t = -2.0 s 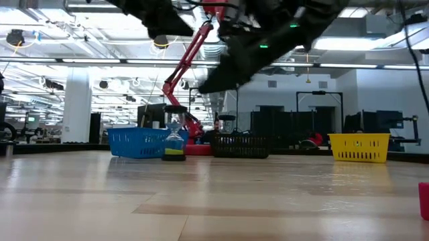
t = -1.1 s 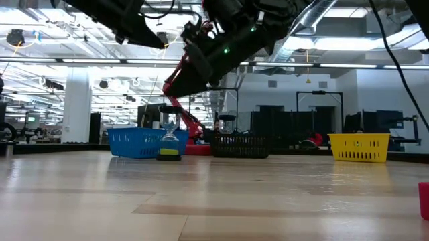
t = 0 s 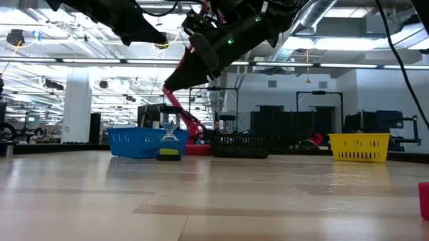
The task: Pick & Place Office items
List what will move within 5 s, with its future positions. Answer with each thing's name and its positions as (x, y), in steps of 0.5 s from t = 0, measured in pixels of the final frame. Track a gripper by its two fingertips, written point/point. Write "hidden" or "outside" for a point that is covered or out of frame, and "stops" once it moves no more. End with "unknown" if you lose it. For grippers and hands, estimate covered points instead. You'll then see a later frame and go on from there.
hourglass with yellow sand: (170, 133) (170, 133) (170, 133) (169, 133) (170, 133) (171, 132) (172, 130) (187, 118) (255, 67) (268, 87) (257, 128)
robot's right gripper: (167, 87)/(173, 89) (166, 86)/(174, 89) (162, 96)/(171, 101) (159, 106)/(170, 110) (160, 100)/(170, 106) (161, 121)/(171, 124) (157, 112)/(165, 116) (168, 102)/(175, 106) (240, 44)/(242, 48) (259, 71)/(264, 74) (242, 109)/(248, 111)

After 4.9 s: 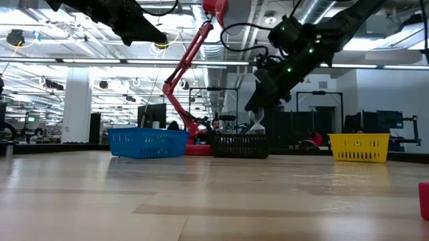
pink-red block: (426, 201) (426, 201) (426, 201) (426, 201) (426, 201) (426, 201) (426, 201) (426, 201) (426, 201) (424, 200) (393, 113)
robot's left gripper: (166, 40)/(166, 40) (166, 40)/(166, 40) (166, 40)/(166, 40) (168, 36)/(168, 36) (182, 10)/(182, 10) (182, 3)/(182, 3) outside outside outside stops
robot's right gripper: (245, 109)/(251, 111) (242, 120)/(250, 121) (256, 99)/(263, 101) (278, 68)/(277, 77) (298, 18)/(279, 44) (405, 6)/(327, 58) outside outside outside outside (418, 149)/(375, 145)

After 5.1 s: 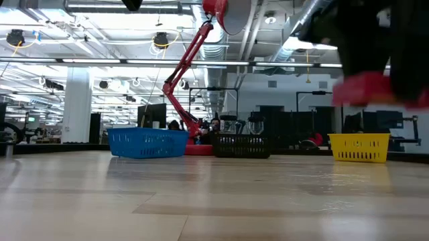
pink-red block: (385, 92) (316, 44) (339, 93) hidden hidden hidden hidden hidden hidden hidden hidden
robot's left gripper: outside outside outside outside outside outside outside outside outside outside (100, 61)/(91, 54)
robot's right gripper: (392, 103)/(360, 108) (312, 47)/(309, 48) (340, 100)/(342, 100) (351, 139)/(353, 137) (359, 153)/(361, 150) (360, 144)/(363, 141) (370, 125)/(374, 124) (347, 81)/(348, 87) (382, 22)/(363, 40) outside/(325, 2) (314, 20)/(301, 33)

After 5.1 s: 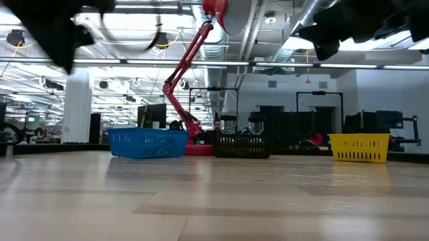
clear tape dispenser: hidden hidden hidden hidden (69, 120) (134, 107) (144, 116) hidden hidden hidden hidden
robot's left gripper: (73, 74)/(63, 68) outside outside outside (81, 107)/(80, 107) (139, 108)/(139, 108) (128, 131)/(127, 132) (132, 130)/(131, 133) (157, 112)/(159, 114) (164, 109)/(169, 105) (175, 96)/(179, 91)
robot's right gripper: (314, 21)/(301, 34) (314, 23)/(301, 36) (315, 27)/(301, 39) (315, 27)/(302, 40) (315, 28)/(302, 40) (316, 30)/(302, 42) (317, 37)/(304, 49) (300, 31)/(288, 44) (287, 27)/(269, 38) outside/(305, 11) outside/(361, 2)

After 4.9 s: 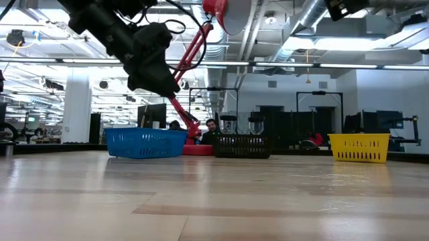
robot's left gripper: (175, 97)/(179, 92) (183, 88)/(187, 82) (189, 80)/(192, 72) (190, 77)/(193, 69) (190, 77)/(193, 68) (191, 75)/(194, 66) (192, 74)/(195, 65) (195, 70)/(197, 61) stops
robot's right gripper: outside outside outside outside outside outside outside outside outside/(417, 24) outside outside

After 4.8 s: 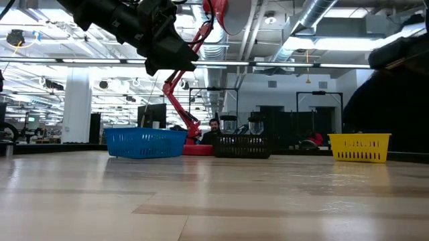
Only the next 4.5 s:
hourglass with blue sand: hidden hidden hidden hidden (286, 90) (278, 96) (265, 106) (251, 116) (250, 113) (249, 110)
robot's right gripper: outside outside outside outside (335, 67)/(314, 77) (269, 92)/(264, 94) (254, 90)/(251, 93) (254, 109)/(249, 111) (252, 117)/(247, 118) (250, 105)/(245, 107)

